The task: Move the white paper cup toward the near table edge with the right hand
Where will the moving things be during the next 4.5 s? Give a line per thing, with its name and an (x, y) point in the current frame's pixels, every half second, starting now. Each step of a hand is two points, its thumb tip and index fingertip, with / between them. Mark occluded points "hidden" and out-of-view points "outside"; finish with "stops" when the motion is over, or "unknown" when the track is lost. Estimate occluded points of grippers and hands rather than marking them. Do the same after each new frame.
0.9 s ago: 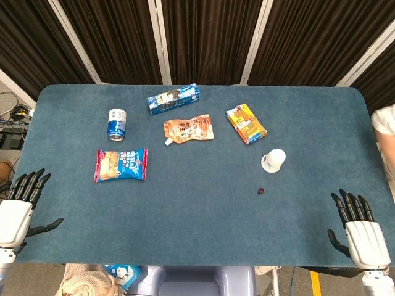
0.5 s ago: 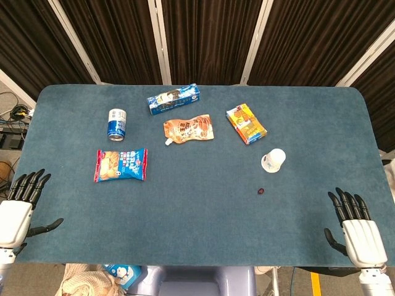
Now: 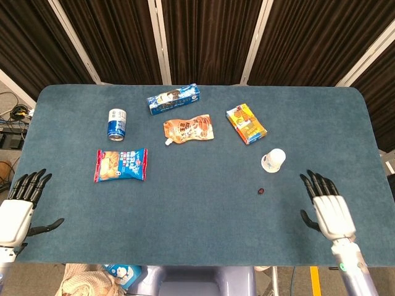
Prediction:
white paper cup: (273, 160) (273, 160) (273, 160) (273, 161) (273, 162) (268, 163) (260, 176) (261, 184) (259, 188) (258, 187)
right robot hand: (302, 210)/(301, 175) (284, 182)/(281, 149) (277, 169)/(276, 137) (274, 169)/(272, 142) (275, 169)/(274, 149) (270, 168)/(269, 150) (264, 182)/(261, 164) (265, 190)/(262, 172) (262, 195)/(258, 175) (268, 197)/(263, 167)

